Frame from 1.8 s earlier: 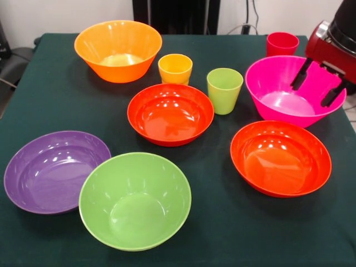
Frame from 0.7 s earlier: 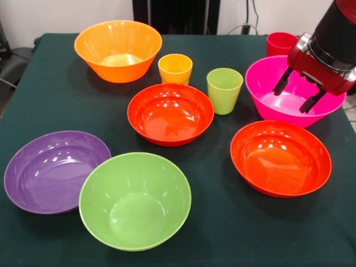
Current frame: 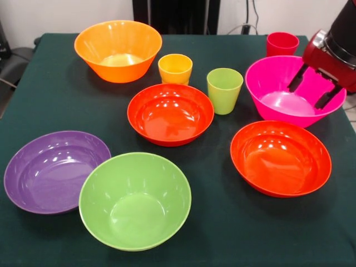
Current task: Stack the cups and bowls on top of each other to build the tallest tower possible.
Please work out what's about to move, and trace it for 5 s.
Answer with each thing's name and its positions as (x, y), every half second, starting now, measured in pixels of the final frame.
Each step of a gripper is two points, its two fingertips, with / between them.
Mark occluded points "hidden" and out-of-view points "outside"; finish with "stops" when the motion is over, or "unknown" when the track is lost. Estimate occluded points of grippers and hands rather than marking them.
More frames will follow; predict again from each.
large pink bowl: (295, 91) (295, 91) (295, 91) (295, 91) (295, 90) (297, 88) (319, 89) (324, 90) (323, 90) (303, 86) (292, 89)
gripper: (316, 107)/(296, 93) (331, 110)/(311, 98) (327, 113)/(309, 100) (321, 114)/(303, 101) (321, 114)/(303, 101) (325, 118)/(307, 105) (329, 139)/(311, 126) (330, 141)/(312, 128) (331, 140)/(313, 127) (332, 136)/(314, 123) (345, 117)/(326, 103)

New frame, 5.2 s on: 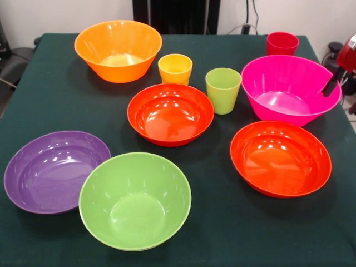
gripper: (351, 112)/(331, 98) outside/(342, 90) (355, 107)/(335, 93) (337, 103)/(317, 89) (317, 105)/(299, 91) (315, 113)/(297, 99) (321, 112)/(303, 98) (320, 112)/(302, 98) (315, 118)/(298, 105) (314, 128)/(297, 115) (312, 132)/(302, 124)

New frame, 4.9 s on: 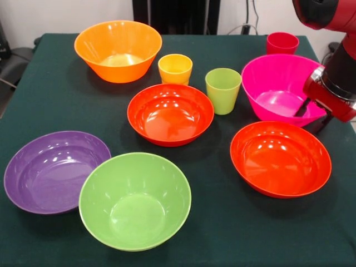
large pink bowl: (290, 90) (287, 94) (286, 96) (288, 89) (297, 71) (300, 59) (280, 60) (255, 66) (235, 66) (195, 52) (168, 73)
shallow red bowl: (281, 159) (280, 165) stops
gripper: (313, 133)/(301, 123) (315, 129)/(312, 127) (316, 129)/(313, 127) (321, 111)/(321, 111) (342, 82)/(342, 82) (346, 67)/(346, 67) (325, 71)/(325, 71) (297, 81)/(297, 81) (272, 79)/(272, 79) (247, 69)/(247, 69) (227, 93)/(227, 93)

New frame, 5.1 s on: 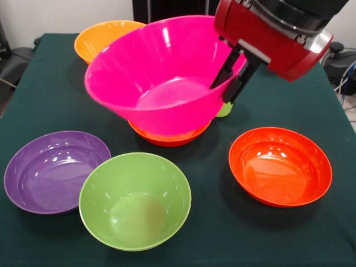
large pink bowl: (166, 75) (152, 92) (151, 93) (156, 93) (152, 99) (131, 118) (133, 126) (135, 135) (121, 151) (108, 159) (102, 161)
gripper: (228, 91)/(228, 91) (211, 115)/(211, 115) (209, 120)/(209, 120) (216, 118)/(216, 118) (216, 122)/(216, 122) (197, 142)/(197, 142) (196, 154)/(196, 154) (204, 158)/(204, 158) (195, 176)/(195, 176) (171, 187)/(171, 187) (169, 188)/(169, 188)

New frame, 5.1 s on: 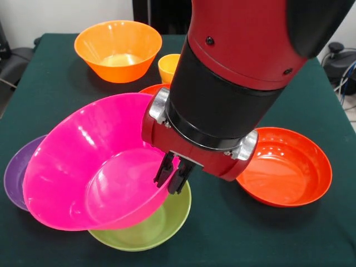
large pink bowl: (102, 162) (103, 164) (101, 163) (99, 161) (103, 161) (111, 163) (112, 163) (111, 163) (111, 163) (108, 157) (108, 153)
gripper: (170, 188)/(170, 188) (170, 190)/(170, 190) (167, 189)/(167, 189) (163, 187)/(163, 187) (169, 187)/(169, 187) (179, 187)/(179, 187) (178, 186)/(178, 186) (178, 186)/(178, 186) (179, 188)/(179, 188) (171, 180)/(171, 180) (169, 174)/(169, 174)

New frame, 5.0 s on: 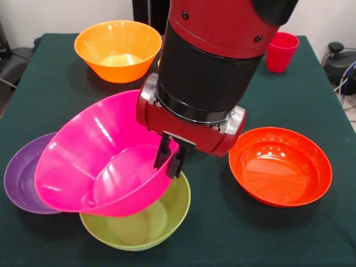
large pink bowl: (108, 153) (123, 180) (129, 181) stops
gripper: (170, 174)/(166, 173) (183, 178)/(150, 164) (182, 175)/(148, 161) (180, 168)/(145, 154) (171, 146)/(131, 133) (167, 110)/(126, 96) (157, 77)/(119, 62) (136, 48)/(99, 32) (130, 29)/(95, 12) (163, 25)/(132, 10) (186, 29)/(158, 16)

